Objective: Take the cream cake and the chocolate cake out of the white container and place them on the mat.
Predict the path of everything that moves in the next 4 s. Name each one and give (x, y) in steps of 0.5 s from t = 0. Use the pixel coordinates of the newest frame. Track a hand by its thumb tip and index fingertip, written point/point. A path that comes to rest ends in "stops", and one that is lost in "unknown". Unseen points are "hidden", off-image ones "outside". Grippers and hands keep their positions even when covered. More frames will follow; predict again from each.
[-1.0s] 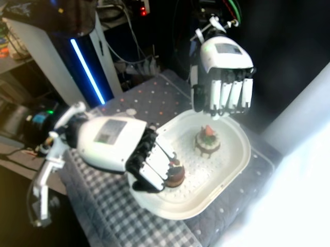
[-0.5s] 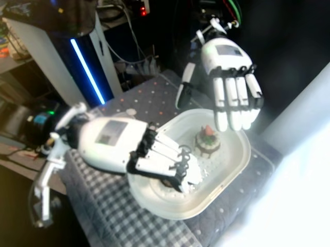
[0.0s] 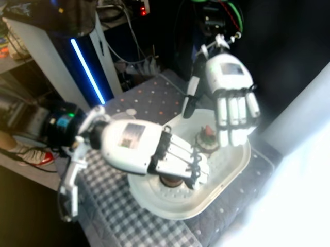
cream cake with strawberry: (207, 141) (207, 141) (207, 141) (207, 141) (204, 130) (195, 103) (174, 91) (160, 93) (152, 95)
brown chocolate cake: (172, 173) (172, 173) (171, 175) (170, 177) hidden (129, 143) (117, 132) (113, 126) (111, 123)
left robot hand: (161, 148)/(207, 170) (164, 157)/(208, 173) (164, 161)/(198, 173) (163, 165)/(189, 173) (150, 157)/(174, 165) (123, 135)/(146, 136) (106, 122)/(125, 122) (101, 118)/(120, 119) (99, 116)/(118, 118)
right robot hand: (186, 117)/(224, 146) (188, 127)/(217, 158) (192, 132)/(215, 155) (196, 138)/(213, 152) (194, 129)/(210, 139) (185, 102)/(198, 107) (164, 89)/(173, 94) (151, 90)/(161, 98) (143, 92)/(154, 103)

